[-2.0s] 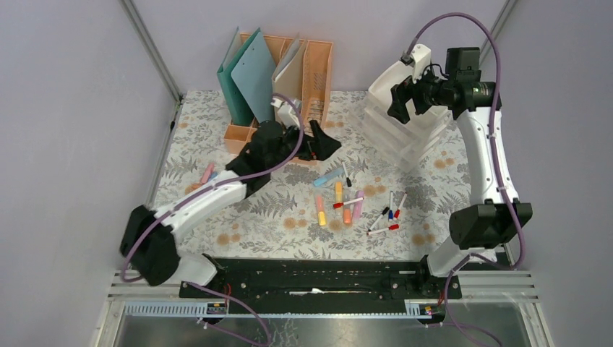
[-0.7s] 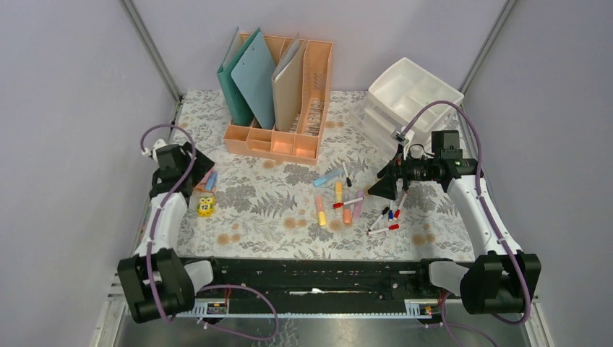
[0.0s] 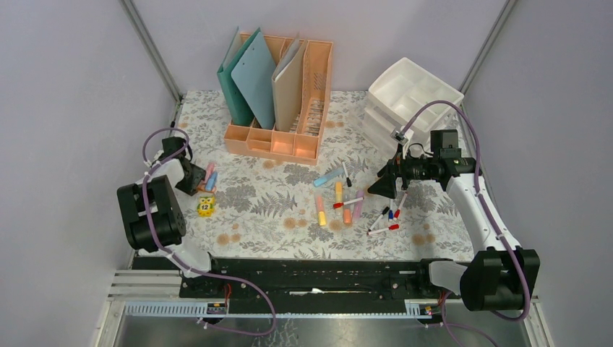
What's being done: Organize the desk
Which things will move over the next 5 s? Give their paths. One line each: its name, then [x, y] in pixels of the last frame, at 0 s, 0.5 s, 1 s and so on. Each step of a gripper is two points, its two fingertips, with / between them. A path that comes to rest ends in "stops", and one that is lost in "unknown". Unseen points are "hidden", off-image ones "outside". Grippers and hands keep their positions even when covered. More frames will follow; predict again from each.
small orange highlighter: [201, 189] [203, 189] [204, 190] [216, 186] [230, 181] [265, 177] [307, 173] [334, 173] [340, 172] [336, 153] [361, 135]
small pink highlighter: [208, 173] [211, 173] [211, 173] hidden hidden hidden [223, 160] [223, 160] [223, 160] [223, 160] hidden
small blue highlighter: [211, 180] [214, 180] [215, 180] [225, 175] [237, 168] [239, 166] [239, 166] [239, 166] [239, 166] [239, 166] hidden
robot's left gripper: [196, 191]/[202, 181] [195, 189]/[202, 178] [194, 196]/[201, 186] [201, 189]/[205, 184] [224, 176]/[228, 172] [254, 181]/[258, 177] [304, 173]/[307, 170] [329, 160]/[332, 156] [335, 165]/[339, 162] [328, 166]/[348, 159] [259, 149]/[285, 143]
robot's right gripper: [368, 189]/[377, 174] [368, 189]/[377, 174] [368, 189]/[377, 174] [368, 188]/[377, 173] [368, 188]/[377, 173] [364, 186]/[370, 173] [347, 192]/[352, 180] [336, 191]/[344, 182] [338, 178]/[340, 175] [339, 175]/[341, 174] [369, 133]/[371, 131]

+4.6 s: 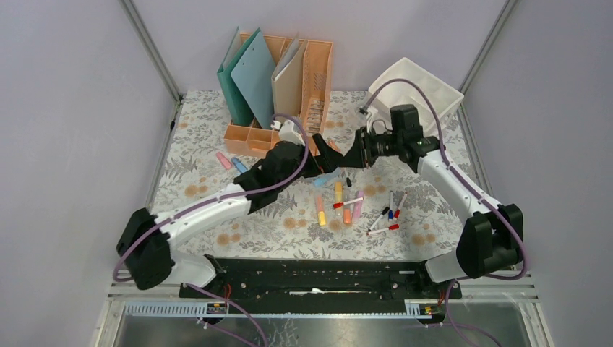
small orange highlighter: [334, 147] [371, 131] [383, 128] stops
small pink highlighter: [223, 160] hidden hidden hidden hidden [223, 160] [223, 161] [219, 166] [219, 175] [224, 178] [245, 182]
robot's left gripper: [319, 160]/[341, 155] [239, 154]/[265, 145] [229, 166]/[254, 156] [222, 169]/[241, 154] [218, 175]/[235, 158] [214, 170]/[229, 157] [216, 170]/[228, 159] [218, 170]/[222, 167] [218, 180]/[222, 176] [223, 182]/[227, 179] [244, 188]/[248, 185]
robot's right gripper: [339, 163]/[341, 162] [379, 138]/[382, 136] [390, 141]/[401, 135] [377, 149]/[393, 139] [372, 163]/[385, 153] [372, 162]/[385, 153] [372, 162]/[385, 153] [373, 162]/[385, 152] [372, 160]/[381, 151] [371, 167]/[380, 158] [368, 174]/[375, 164]

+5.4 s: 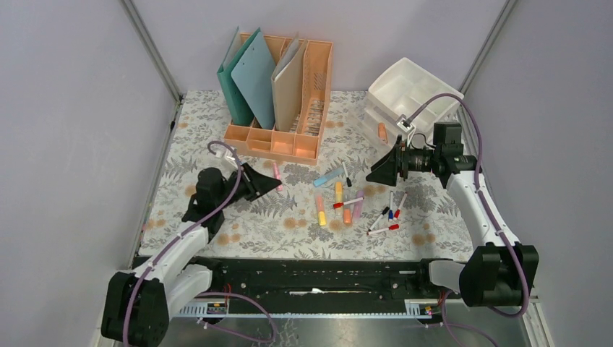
small pink highlighter: [278, 177] [331, 173] hidden hidden hidden [361, 170] [388, 145] [392, 133] hidden [388, 145] [393, 143]
robot's left gripper: [278, 183]/[281, 181] [330, 180]/[333, 180] [349, 189]/[354, 191] [349, 186]/[354, 187] [349, 188]/[355, 190] [330, 179]/[354, 186] [269, 167]/[297, 167] [240, 172]/[266, 166] [239, 174]/[264, 167] [240, 176]/[264, 168] [250, 179]/[270, 171]
robot's right gripper: [366, 177]/[371, 168] [357, 179]/[359, 171] [355, 173]/[360, 168] [348, 177]/[354, 173] [348, 177]/[350, 177] [356, 163]/[357, 161] [384, 135]/[386, 133] [386, 122]/[389, 120] [395, 113]/[398, 111] [388, 134]/[390, 132] [378, 142]/[392, 134]

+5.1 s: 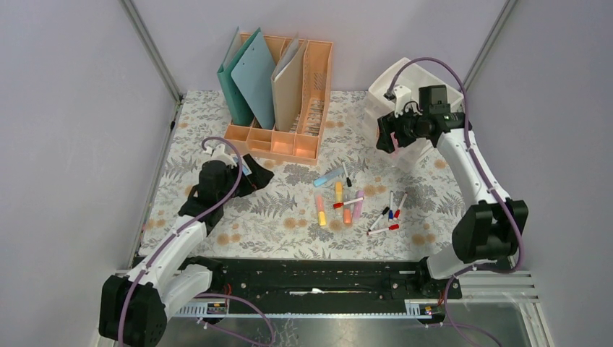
small blue highlighter: [244, 167] hidden hidden hidden hidden [247, 179] [275, 180] [335, 178] [361, 177] [372, 177] [372, 183]
robot's left gripper: [253, 181]/[272, 173] [244, 174]/[266, 167] [233, 176]/[253, 163] [233, 175]/[249, 162] [233, 173]/[244, 165] [243, 182]/[247, 179] [273, 182]/[276, 181] [335, 182]/[337, 184] [359, 183]/[363, 186] [369, 184]/[373, 187] [362, 182]/[376, 193]
robot's right gripper: [377, 146]/[394, 136] [385, 170]/[406, 154] [380, 173]/[398, 159] [381, 175]/[399, 159] [381, 176]/[399, 160] [380, 177]/[398, 161] [376, 183]/[390, 165] [371, 187]/[379, 171] [370, 181]/[377, 169] [365, 180]/[369, 174] [366, 181]/[367, 179]

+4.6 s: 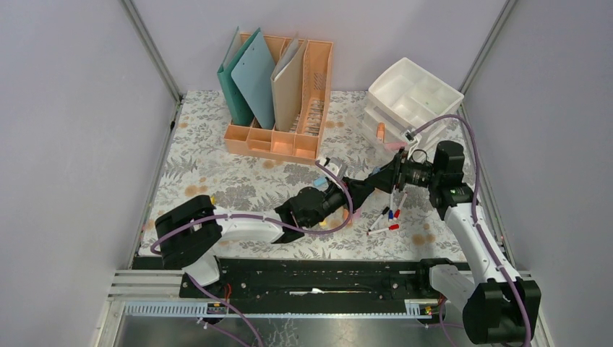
small blue highlighter: [374, 176] [372, 184] [377, 166] [382, 147] [383, 141] [393, 135] [398, 129] stops
robot's left gripper: [369, 184]/[373, 186] [357, 183]/[374, 196] [316, 191]/[338, 207] [293, 205]/[314, 218] [290, 205]/[311, 216] [291, 207]/[312, 217] [290, 208]/[311, 218] [295, 210]/[315, 220] [306, 209]/[328, 216] [326, 212]/[347, 221] [326, 210]/[348, 219]
robot's right gripper: [364, 180]/[368, 176] [366, 181]/[367, 179] [372, 174]/[374, 172] [382, 132]/[384, 129] [375, 136]/[377, 134] [389, 126]/[392, 125] [395, 120]/[404, 117] [376, 133]/[397, 119] [369, 180]/[383, 163] [371, 178]/[386, 160] [372, 177]/[387, 159]

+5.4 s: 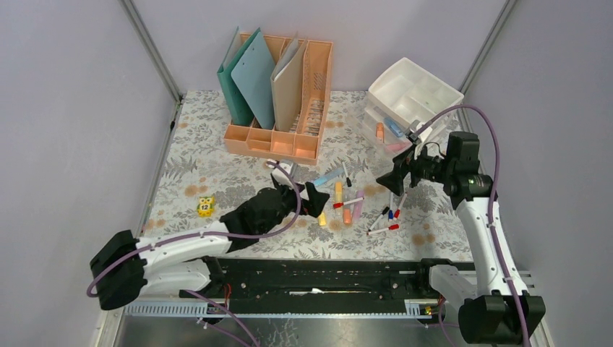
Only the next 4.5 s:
robot's left gripper: [305, 186]/[329, 194] [298, 176]/[322, 188] [304, 176]/[326, 189] [306, 175]/[327, 185] [291, 172]/[311, 181] [303, 186]/[319, 194] [296, 192]/[312, 199] [294, 192]/[311, 199] [299, 190]/[314, 195] [300, 194]/[313, 200]
robot's right gripper: [377, 179]/[392, 160] [380, 169]/[392, 147] [382, 167]/[395, 148] [383, 171]/[396, 152] [379, 180]/[391, 158] [355, 184]/[360, 166] [366, 166]/[367, 164] [361, 168]/[361, 167] [360, 171]/[360, 170] [384, 139]/[386, 137]

